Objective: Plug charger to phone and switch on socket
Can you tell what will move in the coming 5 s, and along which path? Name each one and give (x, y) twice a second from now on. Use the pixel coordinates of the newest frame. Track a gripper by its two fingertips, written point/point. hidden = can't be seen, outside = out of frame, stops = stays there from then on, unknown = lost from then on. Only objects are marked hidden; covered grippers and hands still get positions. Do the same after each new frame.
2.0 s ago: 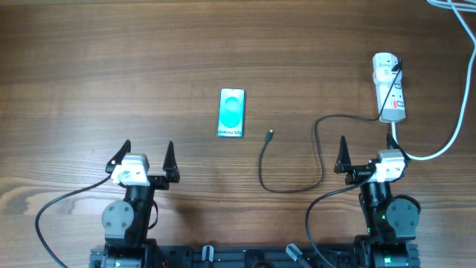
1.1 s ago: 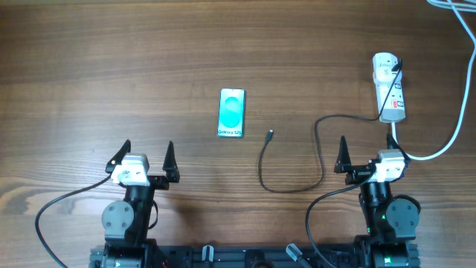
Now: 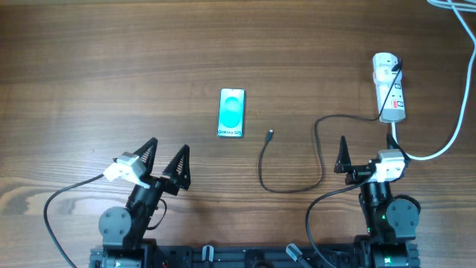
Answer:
robot's left gripper: (155, 139)/(186, 146) (138, 126)/(172, 146) (166, 104)/(197, 100) (208, 126)/(247, 124) (217, 123)/(255, 124) (213, 112)/(247, 112) (214, 107)/(247, 108) (217, 108)/(250, 108) (217, 113)/(249, 113) (218, 113)/(251, 116) (215, 113)/(247, 114)

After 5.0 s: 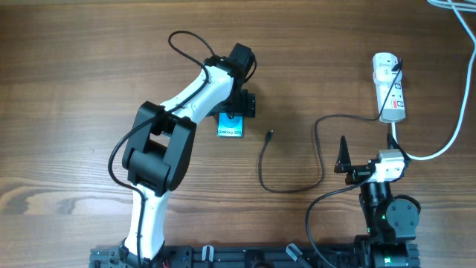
blue-screen Galaxy phone: (231, 113) (231, 113) (231, 113) (230, 115) (229, 116) (237, 100) (224, 68) stops
robot's left gripper: (215, 113)/(247, 114) (215, 113)/(247, 115) (216, 111)/(248, 114) (221, 112)/(243, 114) (217, 118)/(241, 120) (232, 103)/(253, 94) (224, 78)/(226, 52) (223, 80)/(223, 47) stops
robot's right gripper: (344, 137)/(387, 135) (344, 137)/(387, 135) (344, 137)/(387, 135) (344, 137)/(387, 135) (344, 137)/(387, 135) (344, 137)/(387, 135) (344, 137)/(387, 135) (344, 137)/(387, 135) (344, 137)/(387, 135) (322, 147)/(338, 141) (337, 144)/(362, 137)

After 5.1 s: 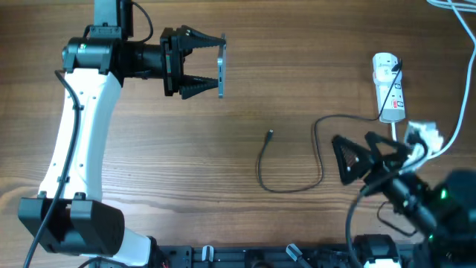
robot's right gripper: (335, 137)/(366, 134) (310, 161)/(332, 158) (312, 148)/(342, 158) (306, 144)/(334, 151) (305, 147)/(333, 151) (290, 153)/(332, 146) (209, 84)/(257, 76) (209, 74)/(251, 69) (222, 69)/(242, 67) (226, 69)/(237, 68) (229, 69)/(230, 69)

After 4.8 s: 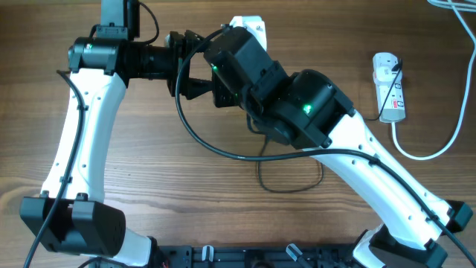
blue-screen Galaxy phone: hidden hidden hidden hidden (232, 68) (229, 68) (230, 68) (228, 68) (228, 66) (222, 66) (194, 79)
robot's left gripper: (222, 82)/(226, 51) (222, 87)/(228, 41) (222, 82)/(226, 46) (223, 79)/(226, 50) (226, 77)/(228, 51) (226, 75)/(228, 54) (226, 75)/(228, 53) (226, 73)/(228, 56) (227, 69)/(227, 61) (226, 61)/(226, 61) (203, 68)/(204, 68)
robot's right gripper: (228, 69)/(232, 69) (234, 68)/(235, 68) (241, 64)/(241, 65) (235, 69)/(235, 70) (240, 70)/(240, 71) (238, 70)/(238, 71) (237, 70)/(237, 72) (236, 70)/(236, 71) (235, 68)/(235, 69) (233, 45)/(246, 84) (294, 60)/(336, 87)

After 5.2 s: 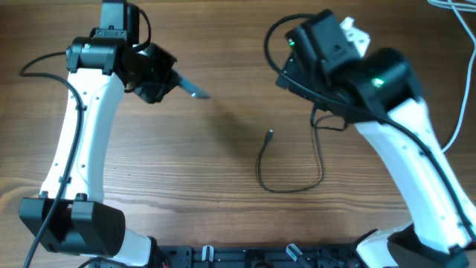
blue-screen Galaxy phone: (183, 83) (159, 93) (158, 93) (158, 92) (158, 92) (158, 92) (158, 92) (158, 92) (158, 92) (161, 86) (163, 78)
robot's left gripper: (179, 81)/(179, 80) (153, 88)/(154, 87) (153, 88)/(153, 87) (153, 87)/(153, 86) (153, 87)/(153, 86) (153, 87)/(153, 87) (153, 87)/(153, 87) (153, 87)/(153, 87) (153, 87)/(153, 86) (162, 75)/(163, 74) (165, 74)/(165, 74)
robot's right gripper: (293, 72)/(337, 91) (267, 114)/(297, 122) (264, 134)/(284, 140) (259, 140)/(277, 145) (261, 140)/(277, 144) (263, 141)/(278, 146) (265, 141)/(274, 144) (266, 141)/(272, 143) (268, 142)/(270, 142) (262, 140)/(272, 143) (264, 144)/(271, 146)

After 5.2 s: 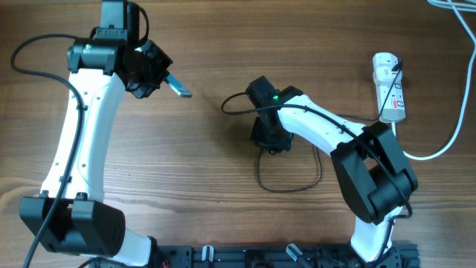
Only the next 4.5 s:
blue-screen Galaxy phone: (164, 74) (164, 74) (164, 74) (179, 60) (211, 36) (243, 50) (252, 60) stops
robot's left gripper: (165, 75)/(165, 74) (165, 75)/(165, 74) (165, 75)/(165, 75) (176, 66)/(176, 65) (212, 34)/(213, 34) (248, 56)/(249, 56) (251, 62)/(251, 62) stops
robot's right gripper: (264, 145)/(271, 147) (265, 143)/(270, 144) (266, 143)/(269, 144) (265, 141)/(266, 141) (255, 131)/(255, 131) (253, 134)/(253, 134) (253, 126)/(254, 126) (252, 124)/(252, 123) stops

